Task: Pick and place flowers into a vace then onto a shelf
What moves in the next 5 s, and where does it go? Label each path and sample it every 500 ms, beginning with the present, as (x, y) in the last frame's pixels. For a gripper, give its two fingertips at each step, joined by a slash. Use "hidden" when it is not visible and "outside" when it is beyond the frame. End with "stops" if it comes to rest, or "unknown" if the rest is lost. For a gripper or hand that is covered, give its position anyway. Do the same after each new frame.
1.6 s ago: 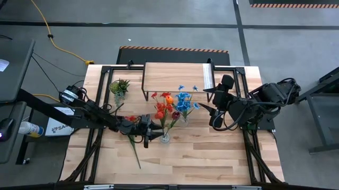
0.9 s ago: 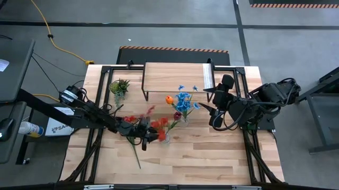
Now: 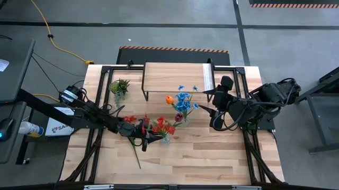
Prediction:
robot's left gripper: (163, 134)/(163, 139) (157, 137)/(157, 142) (156, 135)/(156, 140) (152, 140)/(153, 144) (139, 155)/(140, 158) (130, 160)/(133, 161) (126, 147)/(130, 148) (128, 142)/(133, 143) (131, 147)/(136, 147) stops
robot's right gripper: (199, 105)/(203, 93) (199, 105)/(202, 93) (198, 105)/(202, 93) (198, 104)/(202, 92) (198, 105)/(202, 93) (198, 106)/(201, 94) (199, 107)/(201, 95) (198, 108)/(201, 96) (199, 108)/(201, 96) (199, 110)/(200, 98) (199, 112)/(200, 100)

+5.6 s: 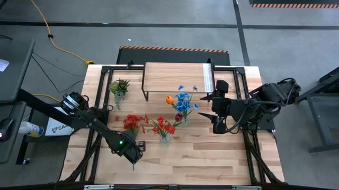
large red flower bunch: (132, 132) (129, 129) (126, 125) (123, 122) (128, 116) (126, 116) (125, 112) (122, 105) (115, 101) (114, 106) (126, 119)
robot's left gripper: (132, 148)/(133, 148) (131, 148)/(132, 148) (125, 148)/(126, 148) (123, 141)/(124, 141) (128, 135)/(128, 135) (124, 137)/(125, 137) (125, 134)/(125, 134) (125, 127)/(125, 128) (123, 123)/(123, 124) (123, 125)/(124, 127) (131, 145)/(131, 146)

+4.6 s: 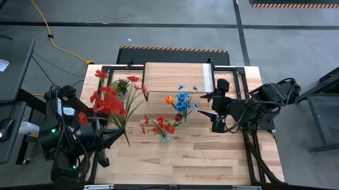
large red flower bunch: (113, 107) (129, 122) (144, 137) (166, 143) (182, 139) (188, 139) (191, 143) (193, 146) (193, 140) stops
robot's left gripper: (125, 129)/(125, 130) (132, 148)/(132, 149) (140, 150)/(141, 151) (160, 148)/(161, 150) (178, 147)/(179, 148) (180, 140)/(181, 141) (180, 143)/(180, 144) (180, 144)/(180, 145) (179, 139)/(180, 140) (178, 137)/(178, 138) (180, 135)/(180, 136)
robot's right gripper: (198, 110)/(200, 98) (198, 110)/(200, 98) (198, 112)/(200, 99) (197, 111)/(199, 99) (212, 93)/(215, 81) (220, 91)/(223, 79) (219, 92)/(222, 80) (217, 93)/(220, 81) stops

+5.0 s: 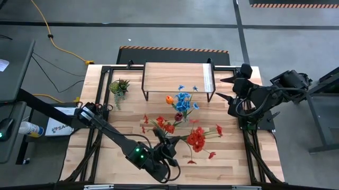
small red flower bunch: (160, 127) (160, 127) (160, 127) (160, 128) (159, 130) (158, 133) (157, 136) (155, 139) stops
large red flower bunch: (193, 140) (191, 137) (190, 135) (186, 131) (182, 130) (181, 135) (178, 139) (176, 141) (174, 143) (175, 144) (175, 146)
dark burgundy flower: (174, 124) (174, 124) (173, 124) (173, 126) (173, 130) (172, 133) (170, 135) (168, 136) (166, 137) stops
clear glass vase: (165, 138) (164, 139) (164, 139) (164, 140) (163, 143) (161, 147) (161, 150) (160, 151) stops
robot's left gripper: (180, 135)/(180, 136) (179, 134)/(179, 135) (178, 133)/(178, 134) (177, 133)/(178, 134) (174, 131)/(175, 132) (173, 136)/(173, 137) (170, 143)/(171, 144) (167, 144)/(168, 145) (166, 144)/(167, 146) (166, 146)/(168, 148) (166, 146)/(168, 150)
robot's right gripper: (216, 93)/(220, 81) (215, 94)/(219, 82) (215, 94)/(218, 82) (215, 94)/(218, 83) (215, 94)/(218, 83) (215, 94)/(218, 82) (214, 95)/(217, 83) (208, 99)/(212, 87) stops

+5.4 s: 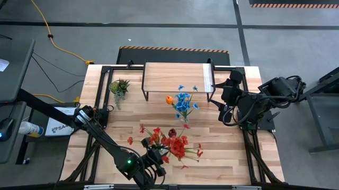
small red flower bunch: (155, 140) (155, 140) (155, 140) (157, 141) (159, 143) (160, 144) stops
robot's left gripper: (166, 145)/(169, 152) (166, 145)/(169, 150) (166, 147)/(169, 152) (167, 148)/(168, 150) (167, 148)/(168, 150) (166, 150)/(167, 152) (165, 152)/(166, 154) stops

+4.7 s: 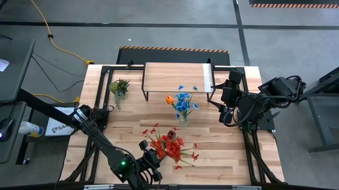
robot's left gripper: (164, 151)/(167, 156) (162, 154)/(165, 159) (157, 172)/(158, 178) (155, 185)/outside (163, 180)/(165, 184) (164, 178)/(167, 182) (165, 178)/(169, 184) (162, 177)/(170, 189) (160, 181)/outside (150, 163)/(159, 175) (152, 160)/(163, 167)

